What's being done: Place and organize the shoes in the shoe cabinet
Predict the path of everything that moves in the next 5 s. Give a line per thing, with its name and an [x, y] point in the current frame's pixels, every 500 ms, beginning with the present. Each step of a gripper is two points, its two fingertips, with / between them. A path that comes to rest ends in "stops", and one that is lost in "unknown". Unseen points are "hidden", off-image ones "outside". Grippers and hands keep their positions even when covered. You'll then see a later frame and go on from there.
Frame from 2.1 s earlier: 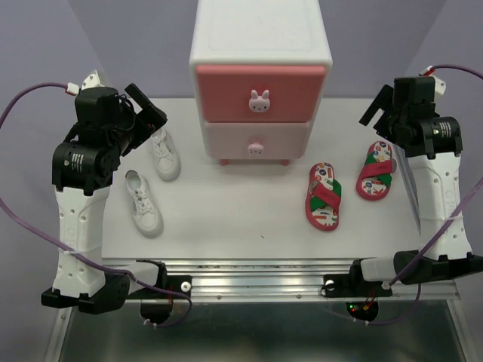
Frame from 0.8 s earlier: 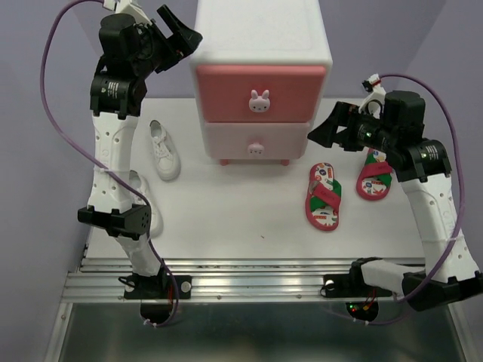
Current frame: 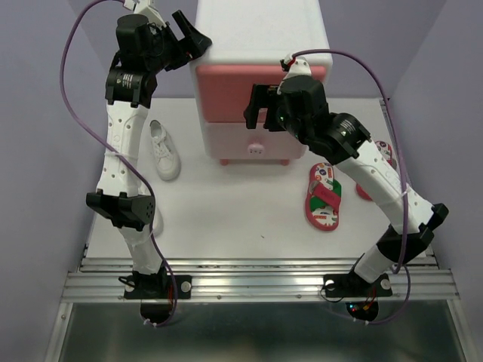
dark pink drawer with bunny knob: [259, 94] [259, 94] [261, 95] [265, 105] [262, 125] [267, 133] [271, 137] [266, 138] stops
robot's right gripper: [246, 111]/[277, 111] [245, 95]/[278, 99] [252, 93]/[270, 95] [253, 118]/[272, 118] [246, 161]/[266, 160] [250, 188]/[270, 186] [264, 192]/[284, 188] [251, 207]/[284, 194] [226, 170]/[256, 153] [278, 62]/[321, 66] [357, 38]/[391, 51]

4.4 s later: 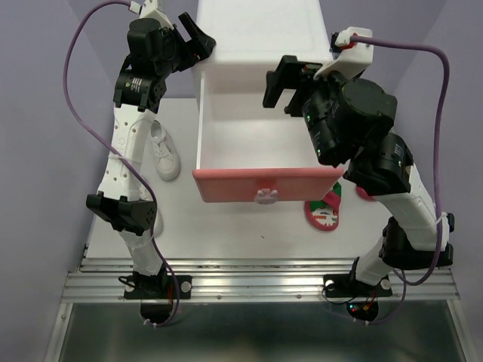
red and green patterned sandal: [324, 196] [324, 196] [324, 196] [324, 196] [324, 196] [322, 200] [353, 156] [381, 69] [380, 17] [351, 14] [279, 50]
robot's right gripper: [266, 70]/[309, 72] [345, 36]/[381, 47] [362, 113]/[388, 128] [342, 179]/[366, 195] [333, 186]/[352, 199] [334, 198]/[337, 200] [356, 150]/[356, 150] [410, 49]/[411, 49] [399, 7]/[400, 7] outside [296, 35]/[296, 35]

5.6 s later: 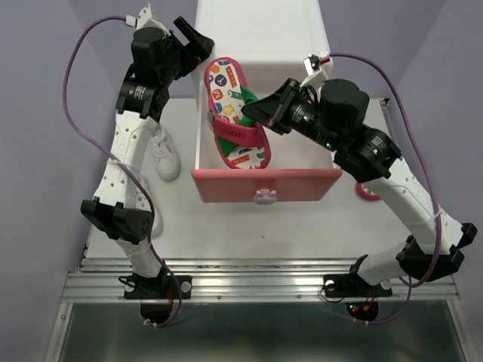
red and green patterned sandal: [236, 115] [239, 127] [239, 130] [235, 131] [232, 132] [239, 133] stops
robot's right gripper: [244, 104]/[244, 104] [248, 118]/[249, 119] [242, 121]/[242, 121] [238, 122]/[239, 122] [235, 125]/[235, 125] [246, 123]/[246, 123] [243, 126]/[244, 127] [241, 96]/[262, 110] [266, 50]/[294, 62] [364, 45]/[393, 64] [384, 126]/[405, 144]

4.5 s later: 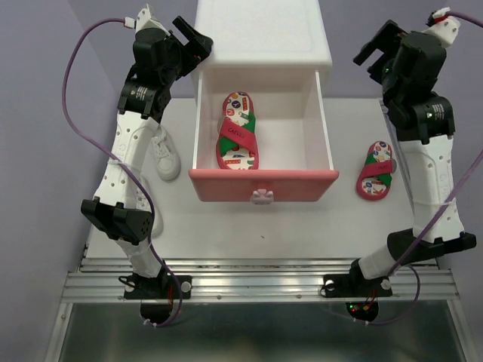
red and green patterned sandal: [376, 171] [376, 171] [376, 171] [376, 171] [376, 171] [378, 154] [391, 93] [385, 29] [330, 34] [280, 79] [271, 119]
robot's right gripper: [365, 45]/[393, 65] [384, 126]/[405, 144] [370, 152]/[393, 166] [364, 168]/[387, 179] [367, 165]/[387, 175] [375, 164]/[375, 165] [393, 102]/[394, 103] [405, 29]/[405, 30] [336, 26]/[337, 27] [281, 85]/[282, 85] [279, 122]/[280, 122]

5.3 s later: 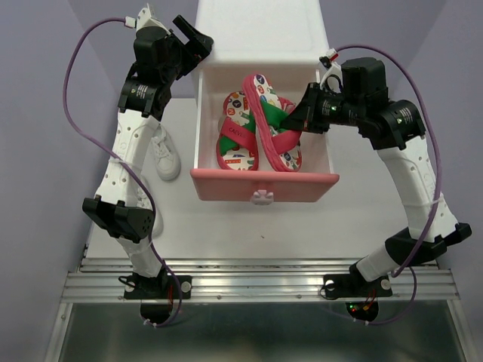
red and green patterned sandal: [273, 124] [269, 118] [285, 114] [281, 124] [278, 128] [280, 128] [277, 132] stops
robot's right gripper: [281, 124]/[282, 124] [273, 117]/[275, 117] [290, 112]/[291, 112] [285, 121]/[286, 122] [278, 129]/[279, 130] [281, 128]/[282, 128] [277, 133]/[278, 134] [276, 132]/[277, 133] [275, 131]/[277, 131] [273, 130]/[276, 130] [265, 122]/[283, 126]

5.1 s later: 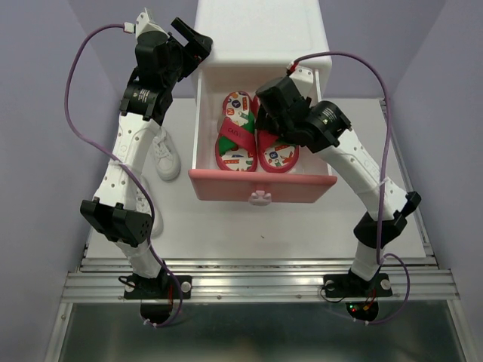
dark pink drawer with bunny knob: [261, 139] [261, 139] [261, 139] [261, 139] [260, 139] [260, 138] [257, 135] [258, 134] [262, 130] [263, 114] [259, 94]
red and green patterned sandal: [237, 134] [237, 134] [237, 134] [237, 134] [236, 134] [236, 132] [234, 129] [235, 128] [237, 124] [239, 118] hidden
red and green patterned sandal: [276, 132] [275, 131] [275, 131] [275, 131] [275, 131] [275, 130] [274, 127] [274, 126] [276, 121] [277, 115] hidden
robot's right gripper: [263, 116]/[285, 122] [263, 85]/[295, 93] [209, 154]/[222, 137] [192, 274]/[199, 239] [204, 275]/[217, 241] [214, 256]/[231, 224] [205, 215]/[226, 185] [208, 210]/[229, 179] [229, 221]/[246, 190] [245, 151]/[264, 124] [275, 98]/[302, 79]

